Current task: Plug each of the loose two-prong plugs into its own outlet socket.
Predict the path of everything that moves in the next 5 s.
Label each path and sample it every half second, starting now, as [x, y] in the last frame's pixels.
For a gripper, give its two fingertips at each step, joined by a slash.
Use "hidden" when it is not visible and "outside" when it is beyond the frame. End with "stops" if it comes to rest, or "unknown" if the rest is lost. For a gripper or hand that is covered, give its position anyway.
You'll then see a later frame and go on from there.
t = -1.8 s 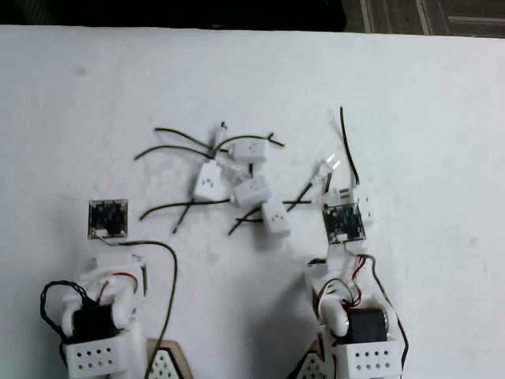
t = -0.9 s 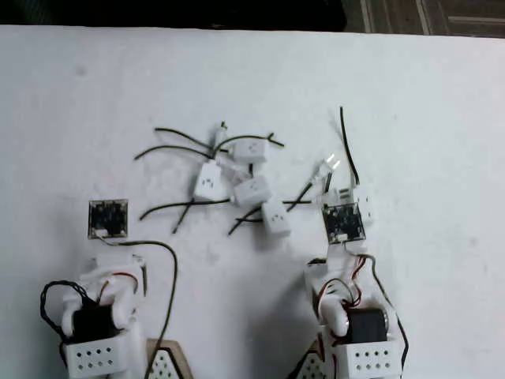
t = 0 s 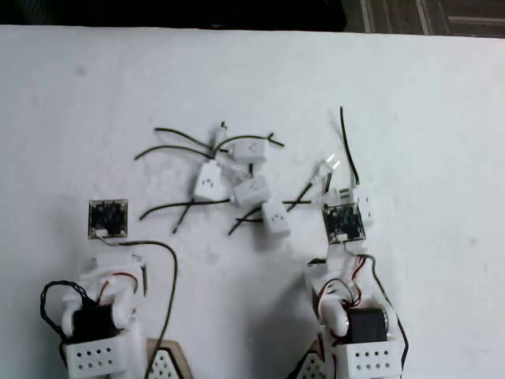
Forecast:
white outlet socket with black cord: [208, 181] [208, 181] [208, 181] [208, 181] [208, 181] [208, 181] hidden hidden hidden [178, 162] hidden
white two-prong plug with black cord: [234, 172] [234, 172] [234, 172] [234, 172] [234, 172] [234, 172] hidden hidden hidden [205, 150] hidden
left gripper: [125, 261]/[115, 261] [108, 242]/[98, 241] [91, 222]/[81, 221] [87, 203]/[77, 200] [144, 188]/[133, 180] [220, 191]/[209, 175] [256, 197]/[243, 175] [234, 181]/[223, 163] [209, 166]/[200, 152] [189, 167]/[181, 150] [224, 187]/[219, 163]
right gripper: [331, 259]/[341, 257] [339, 247]/[349, 245] [346, 235]/[357, 233] [352, 225]/[363, 222] [350, 224]/[362, 221] [348, 236]/[360, 233] [347, 238]/[359, 236] [347, 238]/[359, 236] [347, 238]/[359, 236] [348, 238]/[360, 236] [352, 238]/[364, 237]

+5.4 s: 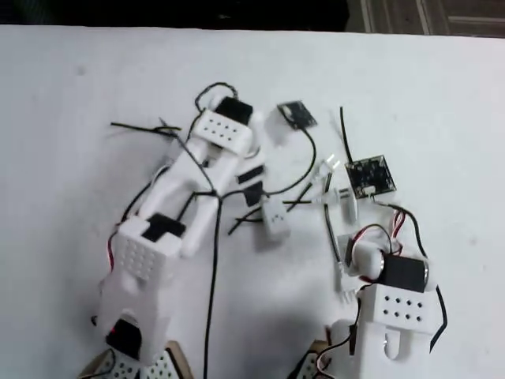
white outlet socket with black cord: [275, 218] [275, 218] [281, 212] [292, 200] [280, 194] [241, 199] [223, 211] [222, 235] [222, 235] [222, 235] hidden
white outlet socket with black cord: [181, 148] [182, 147] [182, 147] [182, 147] [182, 147] hidden hidden hidden [154, 140] stops
left gripper: [252, 204]/[249, 174] [259, 201]/[263, 172] [263, 197]/[269, 172] [266, 190]/[269, 174] [245, 182]/[247, 169] [210, 185]/[210, 172] [186, 200]/[184, 186] [177, 220]/[170, 204] [129, 227]/[117, 221] [104, 239]/[90, 238] [93, 252]/[80, 253]
right gripper: [355, 238]/[367, 238] [355, 238]/[367, 238] [355, 238]/[367, 238] [355, 238]/[367, 238] [355, 238]/[367, 238] [355, 238]/[367, 238] [347, 239]/[359, 237] [325, 240]/[338, 235] [275, 251]/[287, 241] [237, 258]/[249, 244] [218, 264]/[232, 248]

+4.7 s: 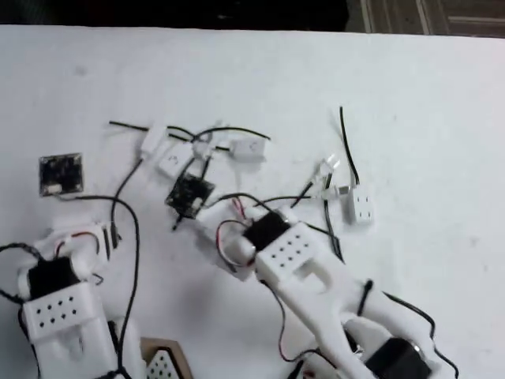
white outlet socket with black cord: [222, 235] hidden [222, 235] hidden hidden [224, 219] hidden hidden [249, 205] [245, 207] [240, 209]
white two-prong plug with black cord: [329, 193] [329, 193] [329, 193] [329, 193] [329, 192] [328, 191] [333, 188] [337, 186] [338, 187] [335, 183] [333, 177]
white two-prong plug with black cord: [325, 169] [325, 169] [325, 169] [325, 169] [325, 169] [325, 169] [330, 167] [336, 164] stops
left gripper: [99, 245]/[85, 245] [88, 257]/[76, 259] [109, 254]/[96, 254] [92, 257]/[79, 259] [92, 257]/[79, 259] [92, 257]/[79, 259] [92, 257]/[79, 259] [92, 257]/[79, 259] [92, 257]/[79, 259] [94, 256]/[81, 257] [97, 254]/[84, 254]
right gripper: [224, 259]/[237, 245] [215, 267]/[229, 249] [224, 261]/[240, 242] [213, 267]/[230, 246] [212, 253]/[230, 233] [212, 238]/[230, 219] [225, 220]/[244, 201] [234, 218]/[258, 197] [234, 221]/[258, 200] [234, 225]/[257, 205] [235, 230]/[256, 211]

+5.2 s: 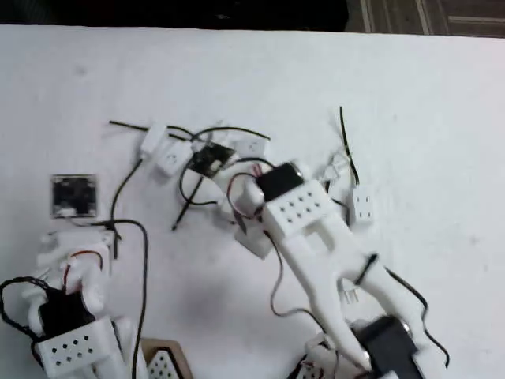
white outlet socket with black cord: [238, 209] [238, 209] [238, 209] [239, 208] [241, 207] [243, 205] [237, 212] [218, 240] [207, 241] [209, 257] [211, 261]
left gripper: [98, 253]/[85, 253] [138, 238]/[127, 231] [190, 228]/[184, 209] [223, 222]/[220, 200] [233, 218]/[231, 197] [244, 214]/[242, 195] [233, 225]/[232, 204] [210, 254]/[210, 232] [196, 257]/[195, 235] [194, 281]/[192, 256] [204, 290]/[201, 263]
right gripper: [235, 232]/[256, 213] [281, 234]/[301, 221] [331, 221]/[352, 216] [360, 213]/[380, 212] [365, 213]/[386, 213] [371, 213]/[391, 213] stops

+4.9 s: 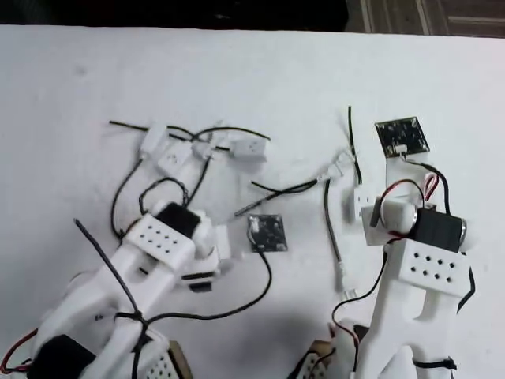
white outlet socket with black cord: [211, 261] hidden hidden [211, 226] stops
left gripper: [202, 289]/[200, 264] [210, 292]/[205, 262] [216, 275]/[211, 242] [213, 242]/[208, 214] [212, 236]/[208, 210] [211, 242]/[206, 215] [204, 264]/[199, 235] [210, 258]/[203, 231] [216, 247]/[207, 223] [221, 240]/[213, 216] [221, 244]/[215, 222]

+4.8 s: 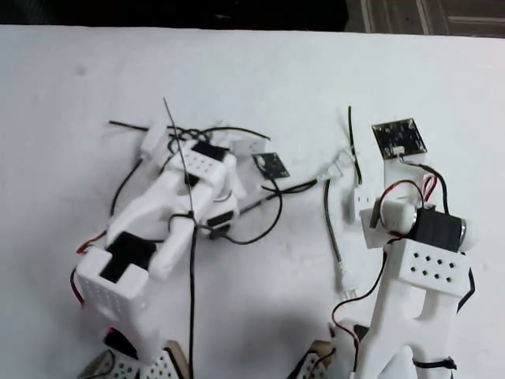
white outlet socket with black cord: [213, 226] [214, 227] [214, 227] [214, 227] [214, 227] [214, 227] [214, 227] [214, 227] [213, 226] [212, 220] [210, 214]
left gripper: [220, 236]/[215, 216] [222, 256]/[215, 231] [218, 258]/[210, 231] [206, 234]/[197, 210] [179, 208]/[166, 192] [140, 224]/[123, 212] [122, 234]/[104, 226] [109, 240]/[90, 237] [109, 240]/[90, 237] [108, 240]/[89, 238] [101, 242]/[83, 242]
right gripper: [370, 215]/[391, 215] [370, 216]/[390, 216] [368, 216]/[389, 216] [366, 216]/[387, 216] [355, 221]/[376, 218] [302, 235]/[322, 225] [260, 245]/[278, 231] [221, 254]/[238, 237] [217, 255]/[234, 236] [228, 233]/[246, 215] [220, 216]/[239, 198]

